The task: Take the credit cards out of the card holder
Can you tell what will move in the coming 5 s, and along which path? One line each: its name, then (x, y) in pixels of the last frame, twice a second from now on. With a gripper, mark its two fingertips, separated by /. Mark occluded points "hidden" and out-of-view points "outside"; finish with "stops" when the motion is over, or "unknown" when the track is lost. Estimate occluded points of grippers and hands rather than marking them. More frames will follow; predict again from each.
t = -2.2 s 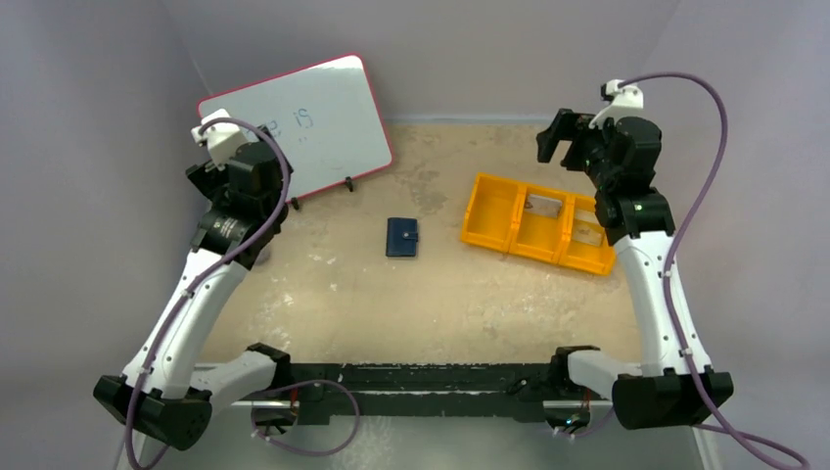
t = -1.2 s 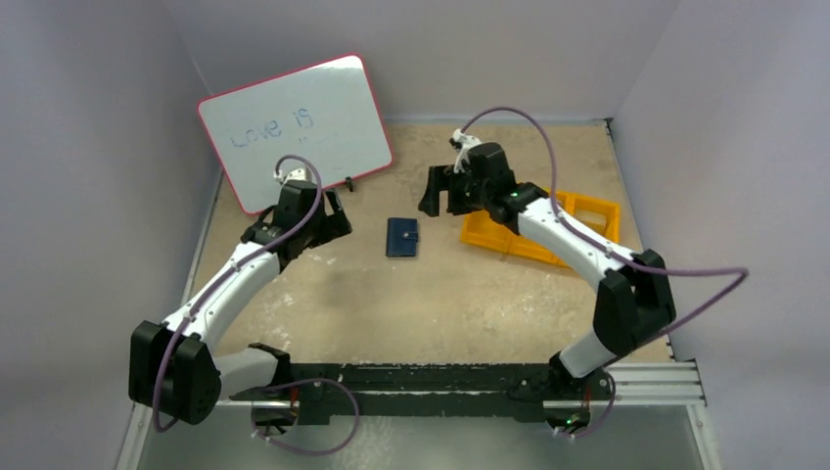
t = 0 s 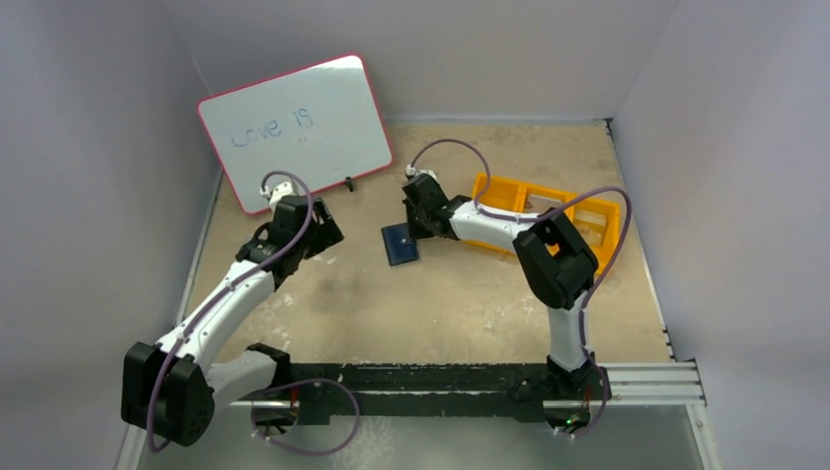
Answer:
dark blue card holder: (399, 244) (400, 254) (400, 264) stops
left gripper: (327, 247)/(342, 236) (350, 257)/(364, 247) (373, 268)/(384, 258) (380, 266)/(393, 256) (381, 265)/(394, 256) (383, 266)/(393, 258) (385, 269)/(389, 265) stops
right gripper: (410, 239)/(419, 238) (408, 246)/(419, 247) (405, 254)/(418, 256) (407, 263)/(417, 263) (407, 264)/(416, 266) (414, 261)/(421, 263) (414, 260)/(421, 262) (414, 256)/(423, 259) (405, 261)/(416, 263) (397, 265)/(408, 267) (395, 266)/(406, 269)

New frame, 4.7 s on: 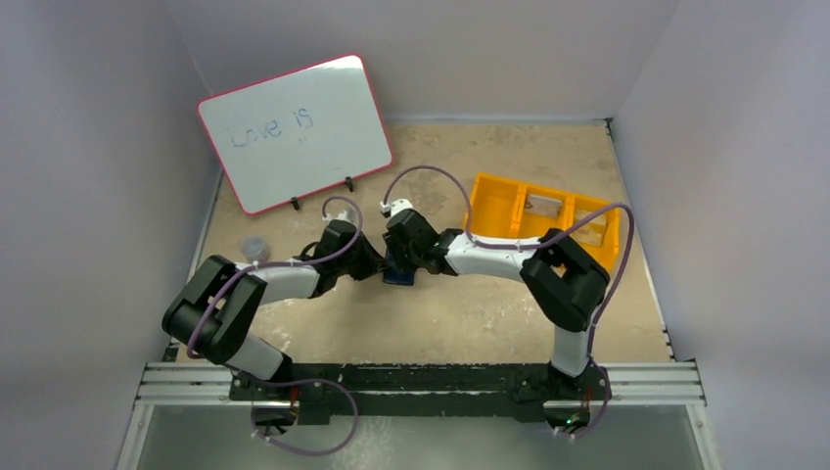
left gripper: (386, 269)/(390, 265) (385, 268)/(389, 264) (384, 267)/(388, 264) (384, 267)/(388, 263) (382, 266)/(387, 260) (383, 270)/(389, 263) (385, 273)/(390, 266) (385, 269)/(390, 263) (382, 257)/(388, 250) (374, 253)/(381, 246) (372, 256)/(379, 248)
right gripper: (394, 266)/(406, 269) (396, 266)/(407, 269) (403, 263)/(412, 265) (416, 258)/(422, 259) (423, 256)/(427, 259) (422, 255)/(426, 258) (421, 254)/(425, 257) (422, 252)/(426, 254) (420, 245)/(424, 248) (408, 244)/(412, 248) (415, 259)/(419, 263)

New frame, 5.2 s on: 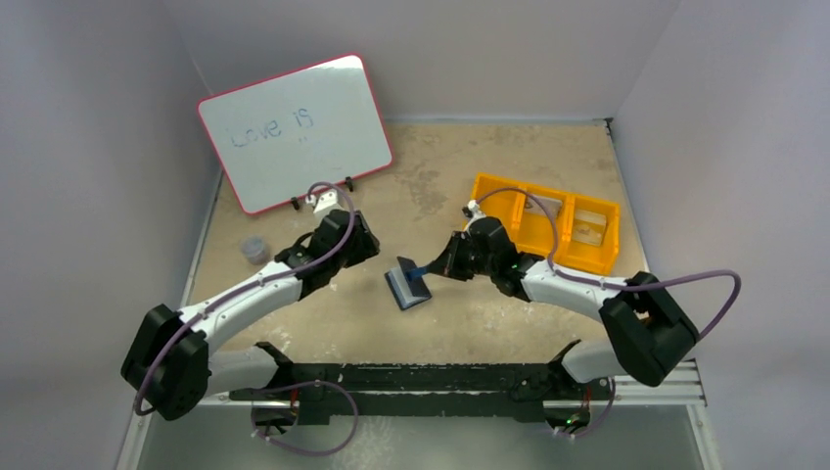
dark blue card holder: (409, 283) (417, 285) (421, 287) (421, 286) stops
left gripper: (373, 256)/(380, 248) (404, 268)/(416, 259) (430, 274)/(445, 267) (433, 272)/(448, 265) (434, 269)/(449, 263) (434, 267)/(450, 261) (434, 267)/(451, 261) (434, 267)/(450, 261) (419, 269)/(432, 262) (397, 271)/(406, 265) (397, 284)/(405, 276)
right gripper: (424, 269)/(428, 271) (449, 277)/(452, 280) (456, 277)/(459, 279) (455, 277)/(458, 280) (453, 277)/(456, 281) (450, 276)/(454, 281) (444, 274)/(449, 280) stops

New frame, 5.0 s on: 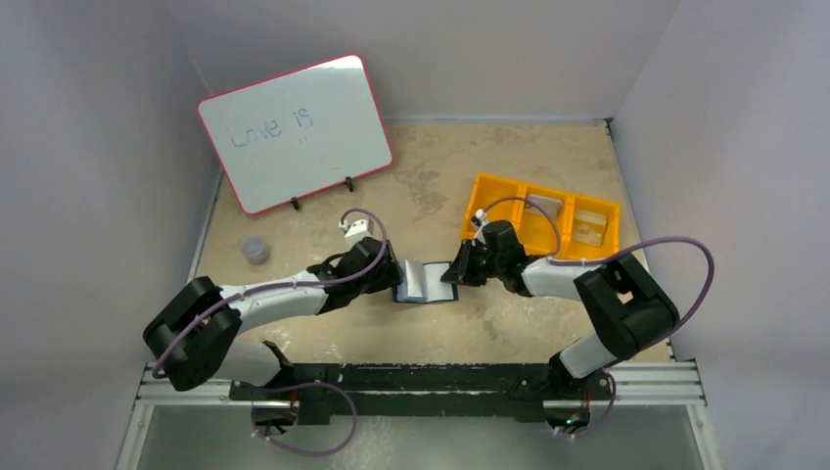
right gripper: (441, 278)/(446, 282) (439, 277)/(444, 281) (437, 275)/(442, 279) (424, 262)/(439, 267) (412, 252)/(436, 258) (414, 269)/(433, 271) (418, 273)/(435, 276) (419, 273)/(435, 276) (408, 266)/(432, 271) (405, 270)/(429, 273) (419, 273)/(437, 275)

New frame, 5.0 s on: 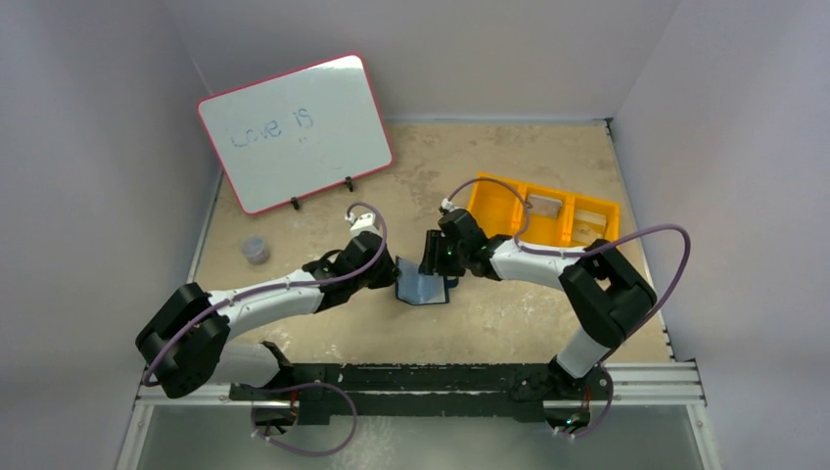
left gripper: (393, 283)/(399, 274) (392, 283)/(398, 274) (392, 283)/(398, 274) (392, 283)/(398, 274) (392, 282)/(399, 273) (393, 282)/(399, 273) (393, 282)/(399, 273) (393, 282)/(399, 273) (393, 282)/(399, 273) (383, 283)/(390, 275) (408, 258)/(419, 245)
right gripper: (419, 273)/(437, 275) (441, 268)/(450, 270) (414, 252)/(436, 258) (403, 267)/(426, 268) (402, 267)/(426, 267) (401, 267)/(425, 267) (402, 270)/(425, 271) (417, 271)/(436, 272) (429, 265)/(443, 268) (424, 272)/(437, 275) (424, 273)/(437, 275)

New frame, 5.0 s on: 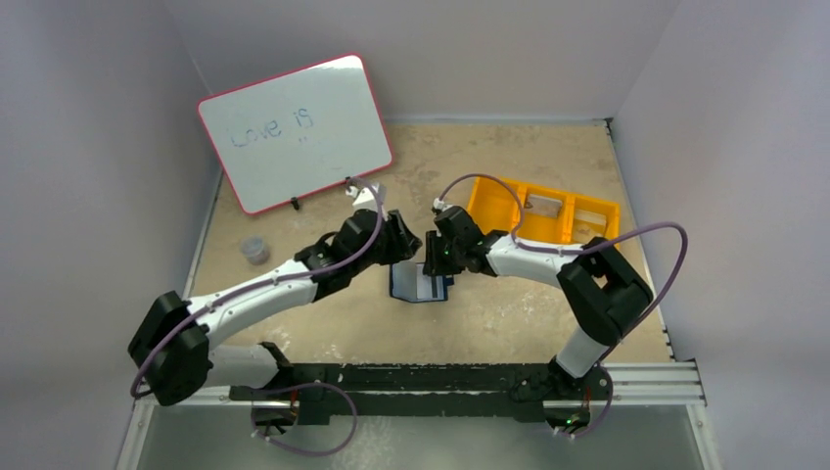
silver card with black stripe: (428, 282) (428, 282) (427, 282) (427, 282) (427, 282) (426, 281) (424, 279) (421, 279) (411, 279) (406, 280) (404, 280)
left gripper: (410, 256)/(421, 243) (404, 280)/(415, 271) (407, 283)/(416, 275) (413, 285)/(423, 279) (417, 284)/(426, 278) (415, 285)/(421, 279) (413, 284)/(418, 280) (409, 283)/(413, 279) (401, 283)/(404, 279) (393, 277)/(398, 272) (386, 270)/(392, 262)

